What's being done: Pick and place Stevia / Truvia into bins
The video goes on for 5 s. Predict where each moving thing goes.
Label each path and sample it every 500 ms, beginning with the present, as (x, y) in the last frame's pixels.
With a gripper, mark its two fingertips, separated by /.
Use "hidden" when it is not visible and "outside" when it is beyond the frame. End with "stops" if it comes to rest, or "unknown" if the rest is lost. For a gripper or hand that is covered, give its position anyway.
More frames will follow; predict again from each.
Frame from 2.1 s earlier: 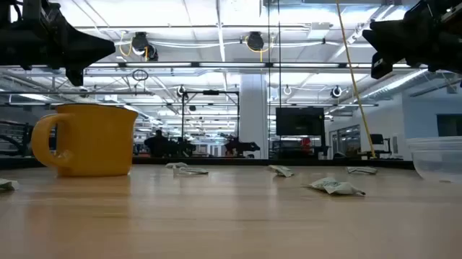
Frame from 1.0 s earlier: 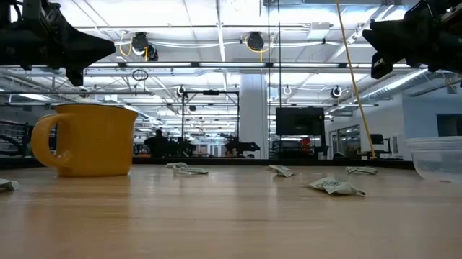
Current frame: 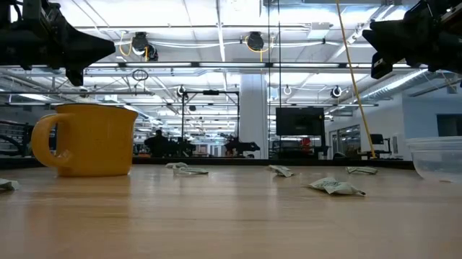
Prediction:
green and white sweetener packet: (279, 168) (279, 168) (279, 168) (279, 168) (279, 168) (279, 168) (279, 168) (278, 168) (278, 167) (295, 152) (378, 123)
robot's left gripper: (115, 48)/(114, 45) (115, 52)/(114, 49) (116, 56)/(116, 54) (116, 58)/(116, 56) (113, 40)/(113, 38) (147, 47)/(149, 46) (167, 85)/(174, 86) (172, 77)/(179, 77) (172, 82)/(178, 81) (169, 86)/(176, 86) (169, 86)/(176, 86)
robot's right gripper: (373, 41)/(367, 47) (373, 39)/(367, 44) (373, 37)/(367, 44) (374, 34)/(368, 42) (356, 46)/(353, 51) (303, 46)/(303, 53) (288, 141)/(291, 143) (271, 169)/(276, 169) (274, 174)/(278, 173) (284, 153)/(284, 153) (377, 127)/(377, 127)

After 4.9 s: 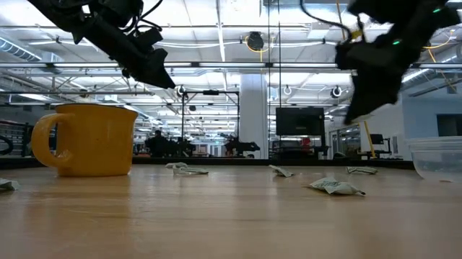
green and white sweetener packet: (358, 119) (458, 139) (455, 166) (448, 174) stops
green and white sweetener packet: (177, 165) (177, 165) (177, 165) (177, 165) (177, 165) (178, 166) (181, 156) (183, 129) (103, 98) (4, 66) hidden
robot's left gripper: (169, 86)/(176, 86) (171, 82)/(178, 82) (172, 82)/(178, 81) (170, 89)/(176, 88) (174, 134)/(178, 135) (179, 159)/(181, 162) (182, 166)/(183, 168) (187, 141)/(187, 141) (122, 70)/(122, 70) outside outside
robot's right gripper: (352, 125)/(352, 125) (460, 142)/(460, 142) outside (433, 127)/(435, 132) (319, 45)/(322, 50) (300, 60)/(304, 62) (303, 82)/(307, 83) (303, 84)/(307, 84) (294, 62)/(298, 62) (296, 52)/(302, 52) (298, 56)/(303, 56)

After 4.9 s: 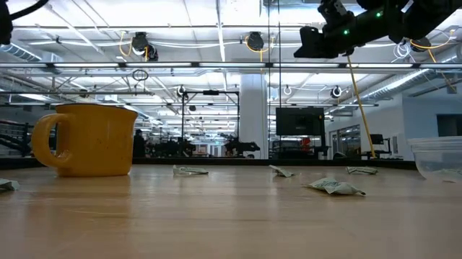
green and white sweetener packet: (191, 170) (191, 170) (191, 170) (191, 170) (191, 170) (191, 170) (191, 170) (182, 158) (137, 96) (37, 34) hidden
robot's left gripper: outside outside outside outside outside (170, 80)/(169, 77) (196, 161)/(195, 161) (193, 173)/(192, 175) (189, 123)/(189, 123) (22, 35)/(21, 34) outside
robot's right gripper: (298, 55)/(303, 56) (298, 59)/(303, 59) (291, 55)/(295, 56) (282, 48)/(283, 49) (281, 87)/(282, 88) (267, 97)/(269, 98) (274, 118)/(276, 119) (279, 125)/(281, 125) (282, 125)/(285, 124) (278, 118)/(281, 117) (277, 115)/(280, 114)

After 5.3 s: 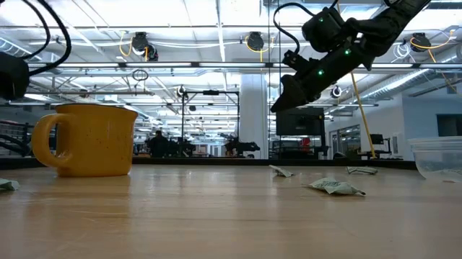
green and white sweetener packet: (362, 170) (362, 170) (362, 170) (362, 170) (362, 170) (361, 170) (358, 169) (354, 167) (344, 117) (442, 91) (458, 121)
robot's left gripper: outside outside outside outside outside (150, 21)/(149, 20) (168, 20)/(168, 19) (169, 27)/(169, 27) (169, 29)/(169, 29) (168, 31)/(169, 31) (168, 37)/(168, 37)
robot's right gripper: (274, 111)/(278, 111) (273, 109)/(276, 108) (273, 109)/(276, 108) (283, 92)/(284, 96) (345, 140)/(345, 141) (354, 159)/(351, 160) (364, 180)/(363, 179) (353, 174)/(354, 174) (343, 120)/(343, 120) (442, 93)/(442, 94) outside

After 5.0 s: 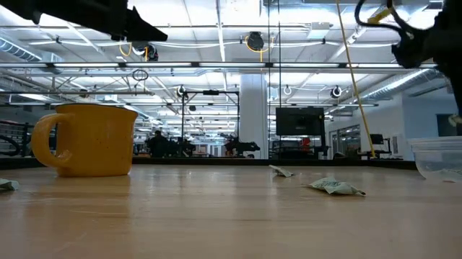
green and white sweetener packet: (458, 121) (449, 170) stops
green and white sweetener packet: (282, 172) (282, 172) (282, 172) (282, 172) (282, 172) (282, 172) (284, 167) (316, 154) (387, 148) (458, 142) (441, 162)
robot's left gripper: (168, 37)/(168, 37) (167, 39)/(167, 39) (170, 39)/(170, 38) (177, 60)/(177, 60) (178, 57)/(179, 57) (177, 59)/(178, 59) stops
robot's right gripper: outside outside (446, 113)/(450, 117) (318, 71)/(319, 78) (281, 149)/(282, 151) (276, 176)/(277, 176) (277, 182)/(278, 181) (305, 126)/(305, 127) (417, 88)/(417, 90) outside (450, 128)/(453, 136)

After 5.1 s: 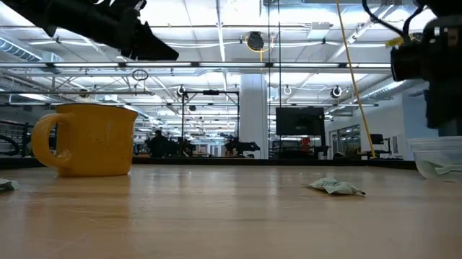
green and white sweetener packet: (336, 187) (336, 187) (336, 187) (336, 187) (336, 187) (335, 185) (292, 146) (150, 4) hidden hidden hidden
robot's left gripper: (178, 57)/(179, 55) (209, 54)/(207, 48) (275, 87)/(269, 82) (321, 126)/(320, 125) (331, 140)/(332, 137) (333, 185)/(336, 188) (318, 171)/(318, 172) outside outside outside outside
robot's right gripper: (438, 118)/(440, 126) (342, 40)/(340, 46) (340, 72)/(340, 77) (343, 42)/(341, 48) (335, 20)/(333, 25) (317, 19)/(316, 24) (317, 22)/(316, 27) (321, 37)/(319, 43) (321, 41)/(320, 47) (320, 37)/(319, 42) (320, 37)/(319, 42)

